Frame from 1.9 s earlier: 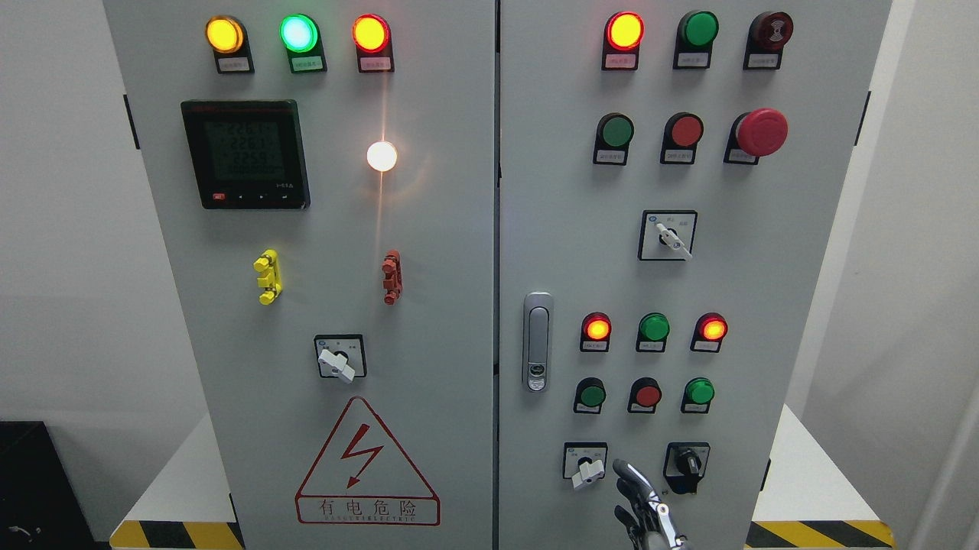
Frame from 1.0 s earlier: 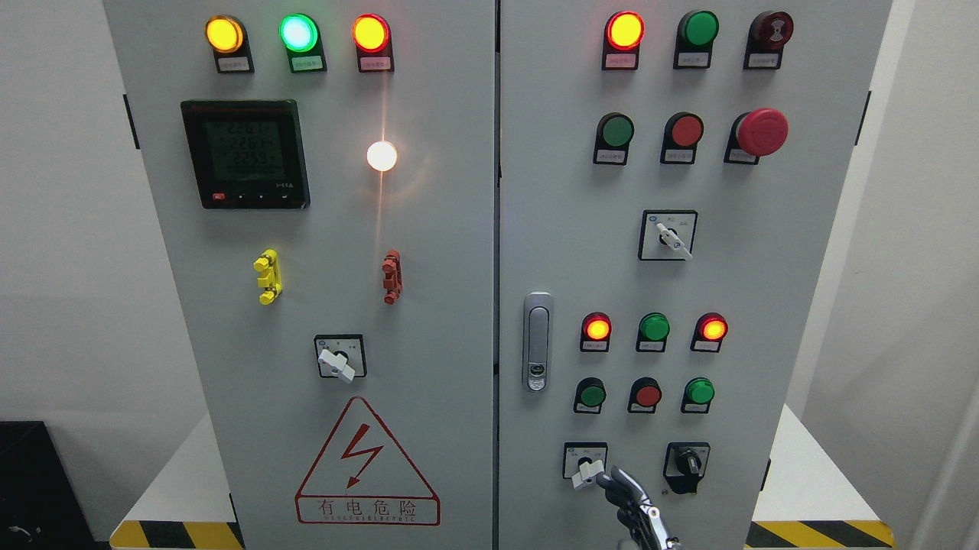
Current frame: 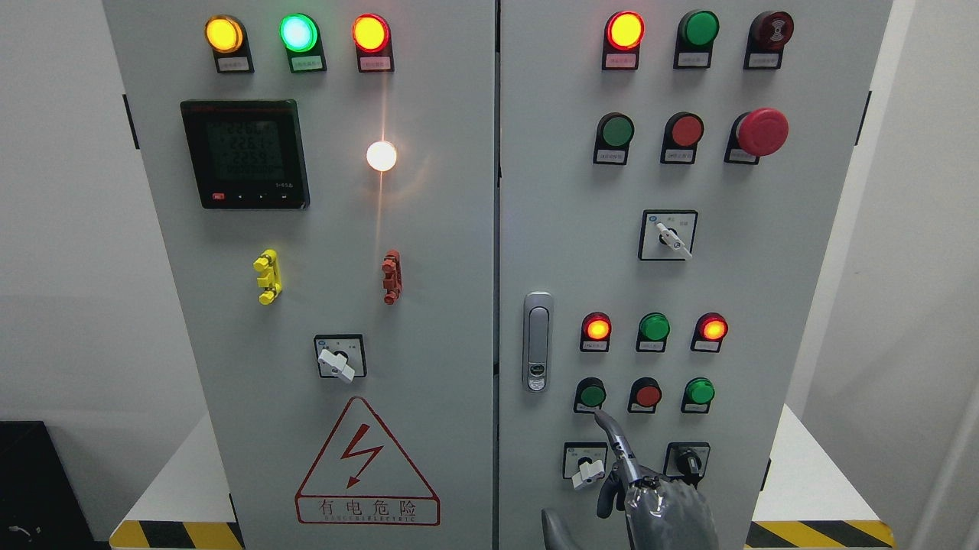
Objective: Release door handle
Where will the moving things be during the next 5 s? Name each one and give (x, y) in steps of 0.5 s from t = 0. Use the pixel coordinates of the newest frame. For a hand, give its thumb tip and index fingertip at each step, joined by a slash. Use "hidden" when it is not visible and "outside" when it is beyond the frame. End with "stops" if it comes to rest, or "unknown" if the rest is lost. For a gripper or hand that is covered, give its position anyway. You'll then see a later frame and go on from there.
grey five-fingered robot hand: (546, 512)/(597, 412) (522, 494)/(568, 396) (500, 476)/(543, 381) (494, 465)/(535, 374) (494, 456)/(535, 369) stops

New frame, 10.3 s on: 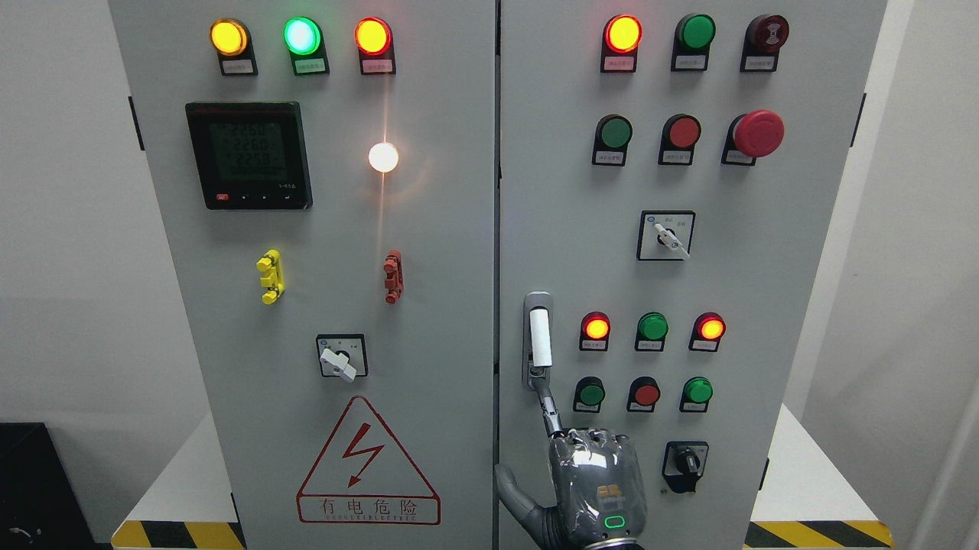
grey five-fingered robot hand: (499, 466)/(538, 377) (499, 464)/(538, 377) (500, 458)/(538, 377) (501, 452)/(541, 373) (502, 449)/(544, 372) (504, 460)/(545, 398) (506, 473)/(545, 429) (511, 480)/(551, 451) (515, 487)/(557, 474) (518, 485)/(563, 488) (517, 447)/(568, 462)

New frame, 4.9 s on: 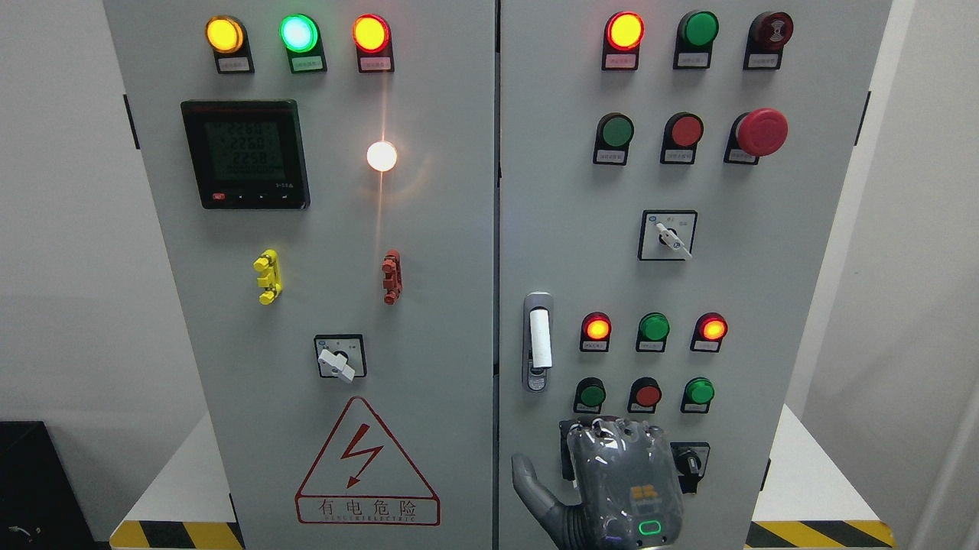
grey five-fingered robot hand: (517, 457)/(568, 471) (515, 423)/(567, 441) (514, 395)/(566, 415) (510, 383)/(563, 403) (509, 374)/(563, 395) (509, 366)/(561, 389) (510, 360)/(562, 382) (514, 357)/(563, 378) (518, 355)/(565, 376) stops

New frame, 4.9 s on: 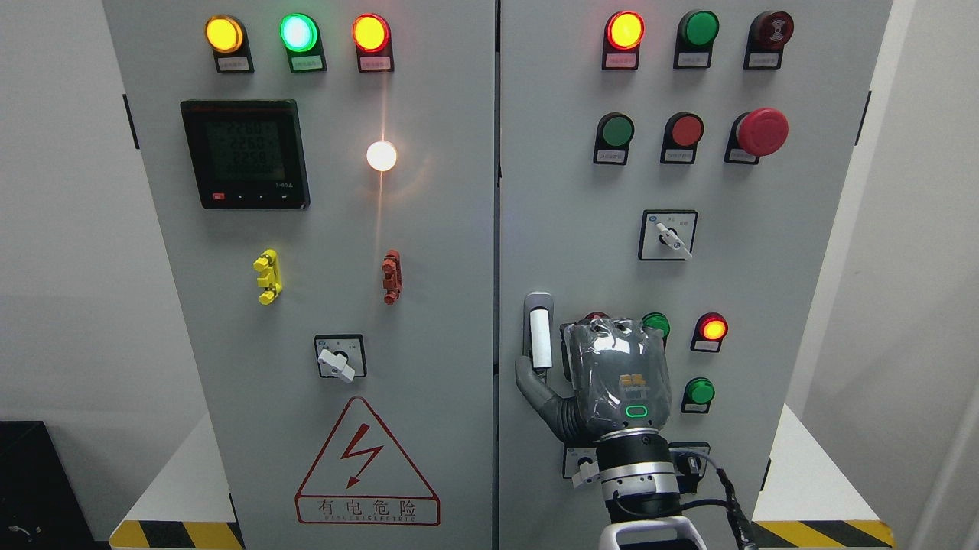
grey five-fingered robot hand: (522, 357)/(568, 377) (522, 356)/(569, 377) (524, 354)/(571, 377) (527, 354)/(573, 377) (529, 354)/(576, 377) (533, 354)/(579, 376) (537, 353)/(583, 374) (540, 351)/(585, 373) (543, 350)/(587, 371) (549, 348)/(592, 368) (551, 347)/(595, 367)

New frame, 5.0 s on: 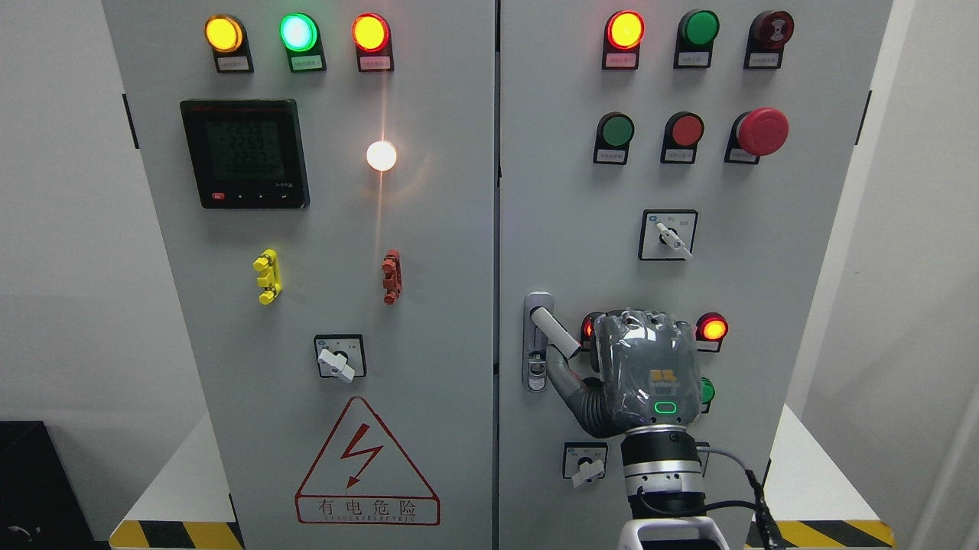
grey five-fingered robot hand: (551, 347)/(595, 367) (553, 345)/(597, 366) (556, 342)/(599, 363) (558, 338)/(603, 361) (562, 334)/(606, 357) (563, 332)/(608, 355) (564, 334)/(610, 358) (565, 363)/(609, 388) (571, 404)/(611, 406) (579, 442)/(617, 405) (587, 479)/(623, 404)

